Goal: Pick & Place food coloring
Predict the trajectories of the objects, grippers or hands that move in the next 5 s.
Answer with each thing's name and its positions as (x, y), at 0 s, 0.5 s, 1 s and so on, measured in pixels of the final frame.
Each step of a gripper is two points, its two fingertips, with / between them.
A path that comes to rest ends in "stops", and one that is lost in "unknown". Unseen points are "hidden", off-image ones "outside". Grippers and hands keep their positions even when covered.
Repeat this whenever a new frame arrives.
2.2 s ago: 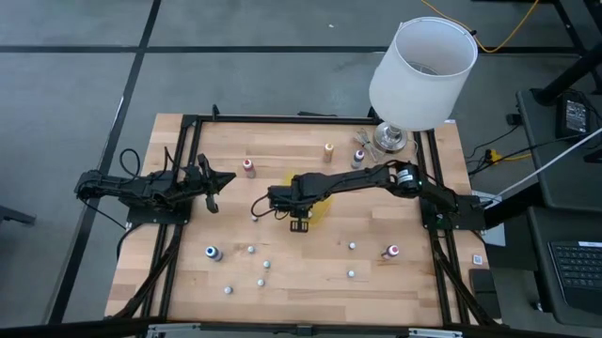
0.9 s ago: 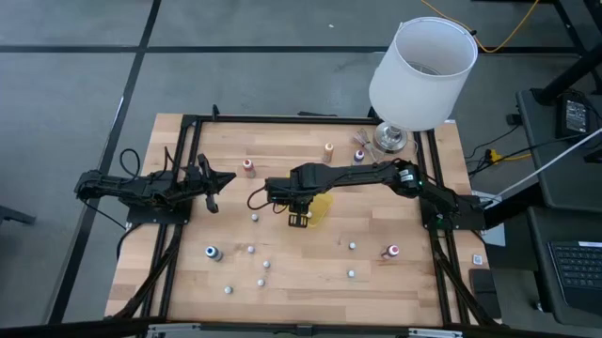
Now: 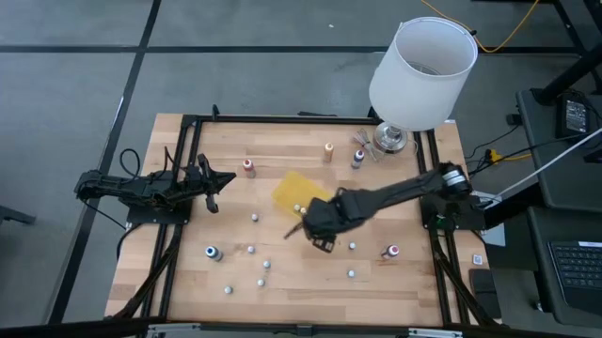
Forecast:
robot's right gripper: (324, 229)/(332, 213) (347, 240)/(357, 227) (348, 251)/(359, 238) (348, 253)/(357, 241) (347, 253)/(354, 244) (350, 249)/(352, 246) (348, 236)/(349, 232) (326, 207)/(327, 203) (301, 191)/(302, 187) (294, 199)/(295, 195) (300, 205)/(301, 201)

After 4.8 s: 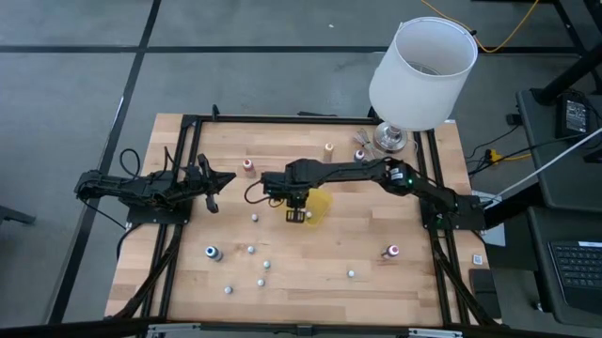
robot's right gripper: (296, 203)/(296, 199) (300, 207)/(301, 203) (300, 208)/(301, 203) (300, 208)/(301, 203) (300, 207)/(301, 202) (299, 206)/(301, 199) (303, 203)/(304, 195) (308, 205)/(310, 196) (320, 242)/(325, 226) (343, 273)/(350, 258) (348, 277)/(355, 264)

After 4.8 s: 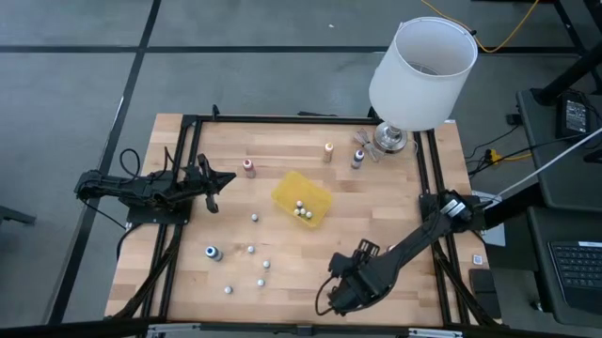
robot's right gripper: (348, 275)/(355, 262) (347, 281)/(354, 268) (349, 280)/(354, 270) (351, 276)/(353, 273) (349, 266)/(350, 262) (337, 240)/(338, 235) (323, 209)/(324, 204) (314, 207)/(315, 203) (313, 213)/(314, 209) (316, 215)/(317, 210) (310, 215)/(311, 211)

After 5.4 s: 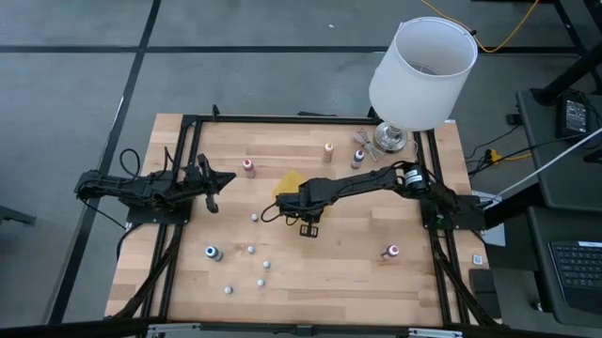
robot's right gripper: (311, 215)/(312, 210) (311, 215)/(312, 208) (311, 211)/(313, 200) (316, 208)/(322, 192) (350, 223)/(360, 206) (382, 243)/(394, 228) (388, 259)/(400, 244) (387, 259)/(398, 245) (389, 257)/(396, 247) (389, 254)/(393, 247) (377, 234)/(380, 226)

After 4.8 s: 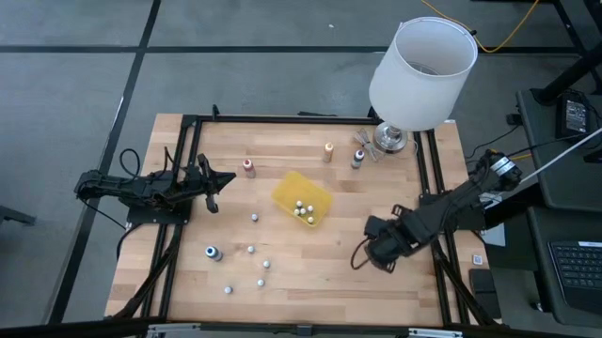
robot's right gripper: (383, 244)/(386, 236) (360, 218)/(363, 210) (327, 198)/(330, 191) (321, 198)/(324, 192) (317, 201)/(321, 194) (319, 202)/(324, 194) (319, 196)/(326, 183) (320, 173)/(334, 166) (340, 163)/(355, 159) (355, 162)/(370, 162) (354, 157)/(368, 159)

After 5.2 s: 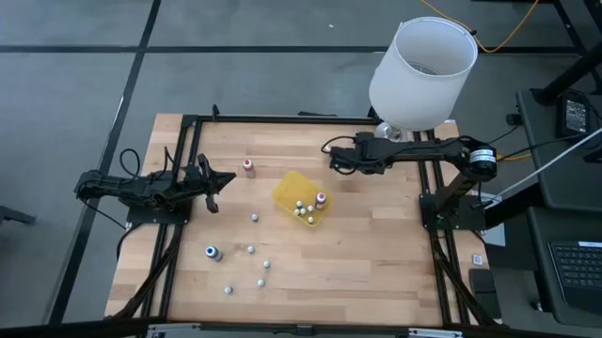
purple food coloring bottle: hidden hidden hidden hidden (350, 165) hidden hidden (316, 175) (312, 182) hidden hidden
robot's right gripper: (354, 155)/(368, 156) (354, 156)/(368, 156) (354, 155)/(364, 155) (355, 155)/(362, 155) (344, 162)/(350, 159) (327, 164)/(332, 159) (318, 173)/(321, 166) (317, 174)/(318, 167) (312, 180)/(315, 173) (307, 187)/(310, 180) (309, 192)/(313, 186)

